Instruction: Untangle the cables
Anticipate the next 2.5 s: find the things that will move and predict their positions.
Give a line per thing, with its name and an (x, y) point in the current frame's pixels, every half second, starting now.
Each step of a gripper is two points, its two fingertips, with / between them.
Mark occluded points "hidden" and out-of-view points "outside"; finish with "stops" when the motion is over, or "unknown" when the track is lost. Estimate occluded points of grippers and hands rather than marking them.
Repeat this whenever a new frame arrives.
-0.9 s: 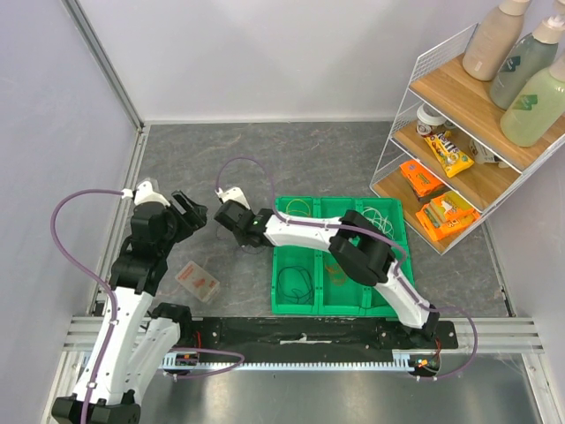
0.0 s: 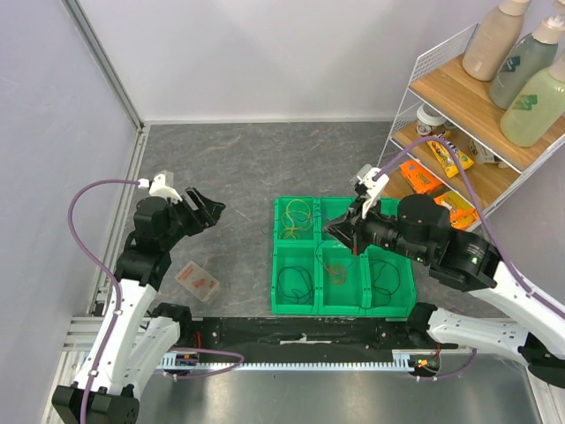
thin dark cable: (311, 241) (329, 241) (318, 247) (300, 264) (294, 278) (295, 284)
robot's left gripper: (205, 212)/(223, 204) (206, 212)/(223, 205) (207, 213)/(225, 205) (207, 213)/(226, 206) (210, 214)/(228, 207) (214, 217)/(232, 211)
robot's right gripper: (323, 226)/(323, 226) (329, 210)/(329, 210) (315, 229)/(315, 229) (302, 254)/(302, 254) (294, 268)/(294, 268) (287, 276)/(301, 267)

